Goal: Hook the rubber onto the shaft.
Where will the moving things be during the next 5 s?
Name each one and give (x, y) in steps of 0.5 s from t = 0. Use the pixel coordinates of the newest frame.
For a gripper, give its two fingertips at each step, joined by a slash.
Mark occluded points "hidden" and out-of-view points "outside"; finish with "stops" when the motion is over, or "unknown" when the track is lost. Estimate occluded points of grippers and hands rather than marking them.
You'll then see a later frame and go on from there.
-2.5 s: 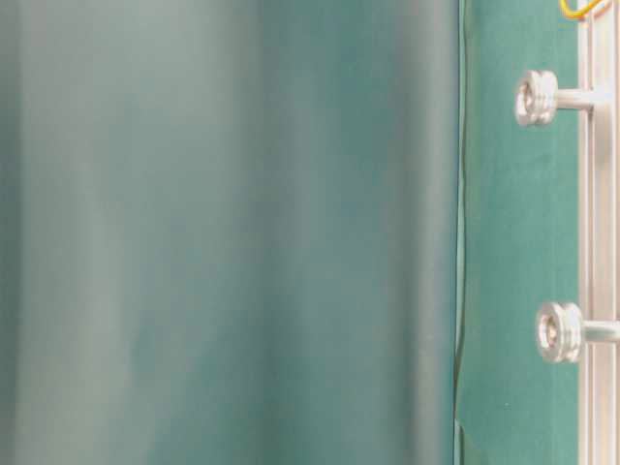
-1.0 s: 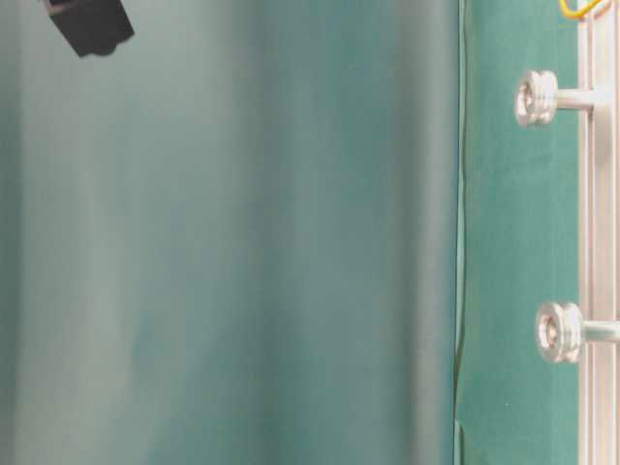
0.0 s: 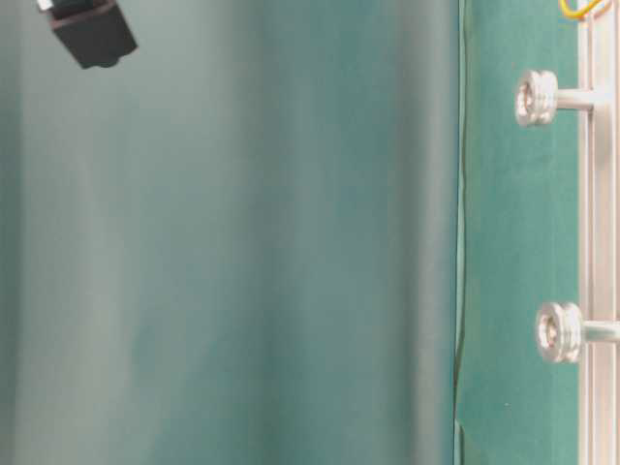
orange rubber band: (579, 7) (579, 7) (579, 7) (579, 7) (579, 7) (579, 7) (577, 7) (570, 7) (563, 8) (442, 11) (407, 15)

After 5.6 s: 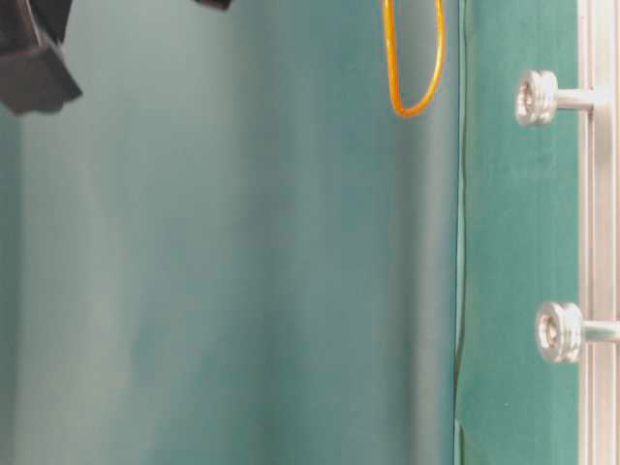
orange rubber band: (414, 39) (409, 68) (413, 74) (433, 79) (475, 83) (486, 83) (490, 83) (498, 83) (505, 83) (511, 76) (521, 63)
black robot gripper: outside (395, 22)/(393, 19) (403, 33)/(401, 30) (428, 42)/(426, 38) (475, 47)/(473, 44) (486, 44)/(485, 41) (491, 40)/(489, 37) (498, 32)/(496, 29) (506, 23)/(504, 21) (522, 8)/(519, 6) outside

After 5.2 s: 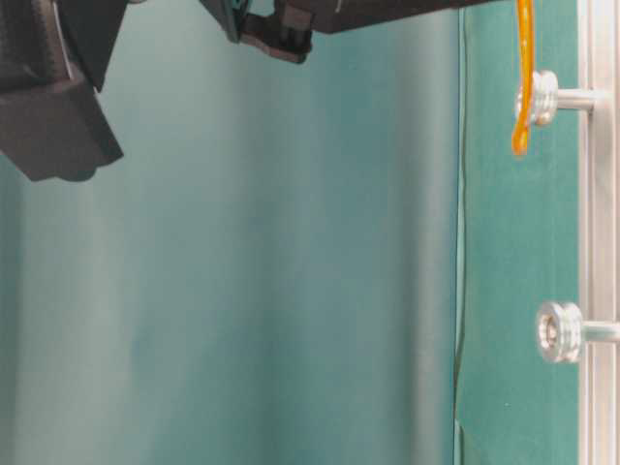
orange rubber band: (524, 58) (529, 58) (529, 60) (524, 68) (524, 68) (520, 92) (509, 146) (504, 173) (503, 184) (506, 201) (517, 213)
black robot gripper: outside outside outside (557, 19)/(556, 12) (553, 38)/(554, 27) (536, 100)/(540, 88) (499, 247)/(504, 234) (482, 303)/(488, 290) (482, 320)/(487, 309) (489, 349)/(493, 336) (517, 372)/(520, 358)

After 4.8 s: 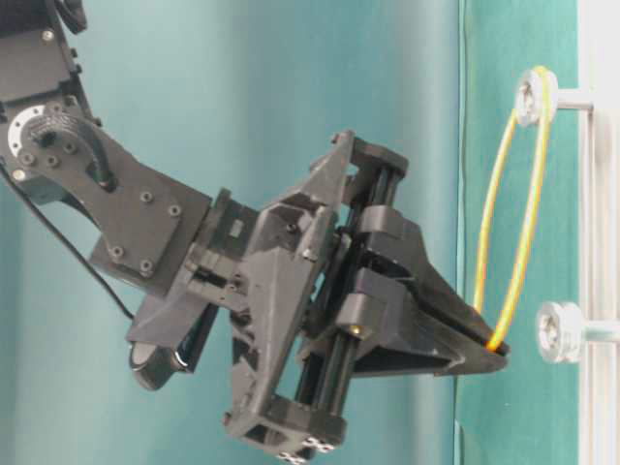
orange rubber band: (511, 209) (524, 218) (535, 219) (540, 223) (545, 226) (553, 228) (560, 226) (563, 215) (557, 214) (553, 214) (550, 215)
black robot gripper: (505, 363)/(509, 350) (530, 382)/(533, 368) (555, 385)/(557, 371) (566, 392)/(568, 378) (575, 397)/(576, 384) (594, 400)/(596, 386) (610, 396)/(612, 382) (613, 339)/(614, 325) (606, 293)/(607, 277) (605, 295)/(600, 269) (605, 329)/(601, 228)

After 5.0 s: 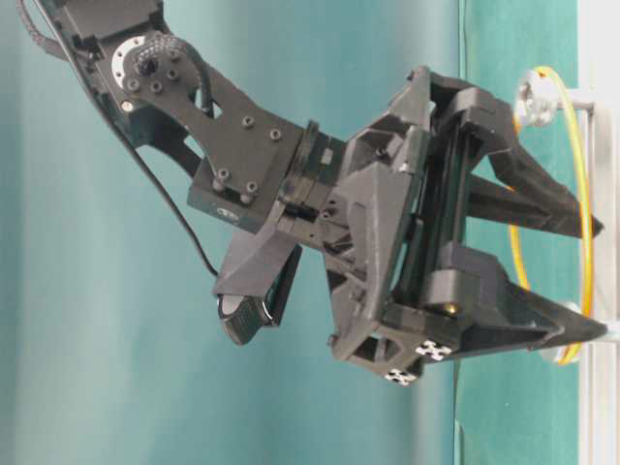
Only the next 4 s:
black robot gripper: (605, 329)/(602, 228) (575, 329)/(577, 231) (431, 291)/(448, 203) (354, 266)/(382, 183) (352, 250)/(370, 179) (363, 216)/(360, 178) (348, 201)/(349, 182) (318, 164)/(322, 157) (288, 127)/(293, 118)

